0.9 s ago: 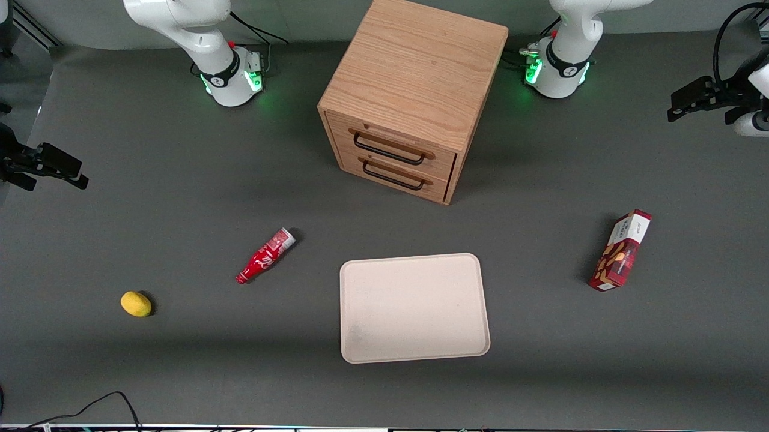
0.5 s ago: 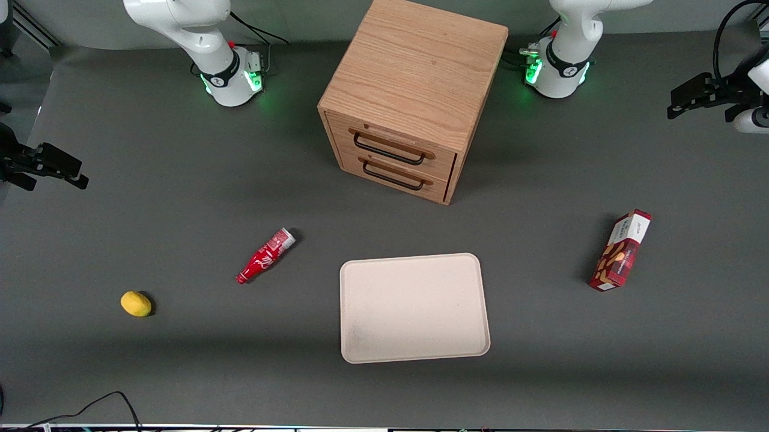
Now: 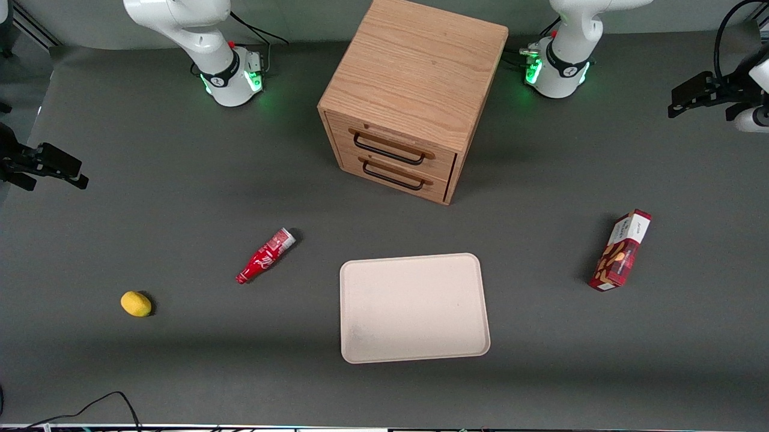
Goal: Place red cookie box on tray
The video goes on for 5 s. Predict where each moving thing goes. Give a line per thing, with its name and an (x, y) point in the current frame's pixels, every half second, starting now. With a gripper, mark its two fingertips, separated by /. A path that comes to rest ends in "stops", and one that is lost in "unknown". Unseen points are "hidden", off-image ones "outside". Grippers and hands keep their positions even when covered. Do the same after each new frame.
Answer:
red cookie box: (621, 251) (621, 251) (621, 251) (621, 251) (621, 251) (621, 251) (621, 251) (621, 252) (613, 243) (600, 229) (583, 218)
gripper: (670, 114)/(723, 117) (679, 113)/(735, 115) (704, 130)/(762, 134) (728, 169)/outside (656, 217)/(693, 234) (623, 235)/(655, 252) (608, 243)/(637, 258) (614, 249)/(623, 253) (628, 245)/(636, 249) (656, 215)/(666, 218) (569, 217)/(580, 217)

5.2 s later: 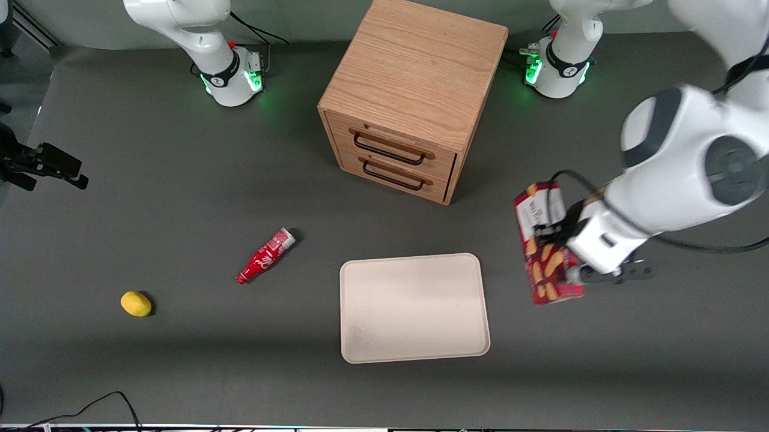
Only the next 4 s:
red cookie box: (548, 244) (504, 280) (487, 297) (478, 299) stops
gripper: (537, 242)/(547, 242) (498, 280)/(508, 278) (471, 296)/(480, 296) (470, 297)/(478, 296) (465, 297)/(480, 297) (470, 301)/(505, 298) (542, 258)/(586, 252) (682, 178)/(735, 176) (665, 133)/(718, 133)

